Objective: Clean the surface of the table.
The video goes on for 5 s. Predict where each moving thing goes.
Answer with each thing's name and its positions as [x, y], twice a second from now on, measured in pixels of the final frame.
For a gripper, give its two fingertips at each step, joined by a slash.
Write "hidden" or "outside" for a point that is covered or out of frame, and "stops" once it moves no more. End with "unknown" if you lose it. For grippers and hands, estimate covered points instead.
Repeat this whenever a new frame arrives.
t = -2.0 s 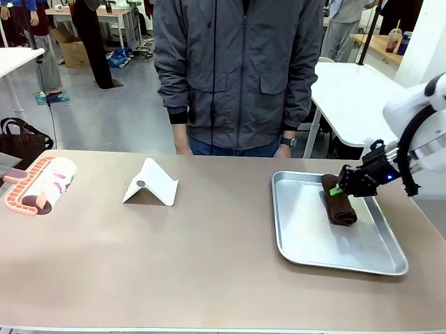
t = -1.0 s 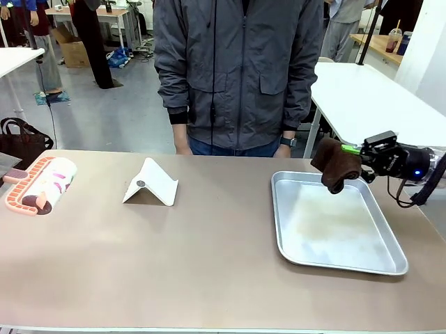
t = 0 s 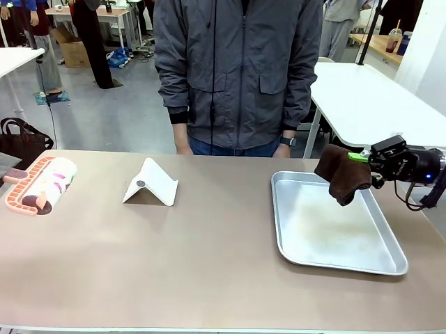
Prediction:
pink lint roller with black handle: [31, 181] [31, 181] [31, 181] [33, 178] [52, 167] [119, 162] [155, 174] [157, 173] [156, 170] [156, 169] [156, 167]
brown towel: [344, 174] [344, 173] [344, 173] [342, 172] [321, 173] [251, 185] [234, 201] stops
robot's left gripper: outside outside outside outside [13, 144]/[13, 153] [104, 140]/[99, 146] [150, 161]/[144, 165] [147, 158]/[140, 162] [153, 152]/[147, 156] [155, 153]/[149, 157] [148, 152]/[142, 156]
robot's right gripper: [347, 162]/[348, 158] [347, 160]/[348, 157] [347, 160]/[348, 157] [347, 160]/[348, 156] [322, 156]/[323, 152] [247, 168]/[246, 165] [230, 194]/[228, 192] [229, 194]/[228, 192] [229, 193]/[227, 191] [228, 196]/[226, 194] [232, 193]/[231, 191]

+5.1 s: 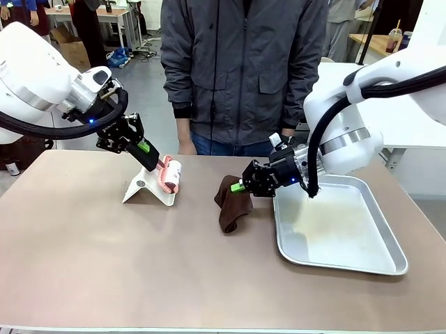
pink lint roller with black handle: [156, 166] [156, 169] [154, 174] stops
brown towel: [233, 203] [236, 202] [236, 202] [236, 202] [237, 202] [241, 205] [250, 205] [257, 204] stops
robot's left gripper: [149, 152]/[143, 155] [148, 156]/[142, 159] [145, 162]/[139, 165] [147, 165]/[141, 168] [151, 160]/[132, 172] [147, 156]/[125, 169] [132, 139]/[108, 156] [117, 122]/[96, 147] [107, 128]/[91, 156] [56, 124]/[54, 161] outside/[9, 164]
robot's right gripper: [234, 193]/[232, 190] [237, 191]/[236, 189] [237, 191]/[236, 189] [237, 191]/[236, 189] [245, 198]/[233, 181] [246, 200]/[233, 183] [259, 194]/[238, 181] [259, 164]/[236, 156] [253, 178]/[237, 160] [306, 173]/[312, 138] [368, 157]/[384, 120]

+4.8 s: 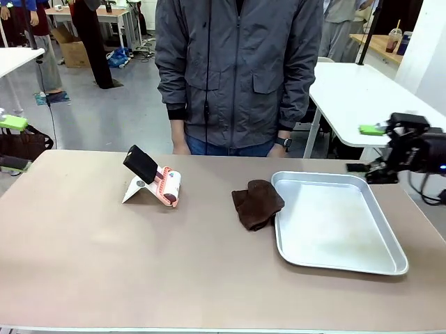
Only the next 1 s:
robot's left gripper: [24, 128]/[30, 165] outside/[0, 166] outside/[6, 166]
robot's right gripper: [347, 166]/[360, 130] [376, 153]/[392, 118] [371, 154]/[388, 118]

